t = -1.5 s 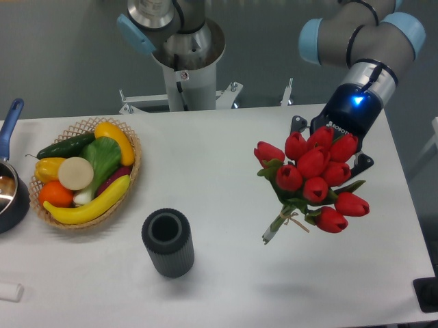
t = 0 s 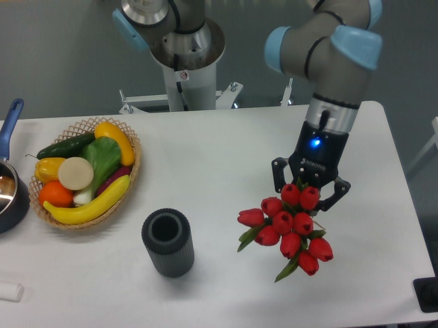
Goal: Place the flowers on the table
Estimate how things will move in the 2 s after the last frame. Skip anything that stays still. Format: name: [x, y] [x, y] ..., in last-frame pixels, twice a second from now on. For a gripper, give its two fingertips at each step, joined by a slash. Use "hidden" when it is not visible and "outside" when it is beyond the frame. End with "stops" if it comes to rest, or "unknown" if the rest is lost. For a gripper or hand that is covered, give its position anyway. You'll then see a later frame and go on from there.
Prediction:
red tulip bouquet: [289, 229] [286, 232] [278, 235] [275, 242] [271, 245]
gripper: [306, 224]/[286, 216] [312, 219]/[295, 212] [298, 222]/[283, 215] [293, 232]/[278, 224] [309, 232]/[274, 214]

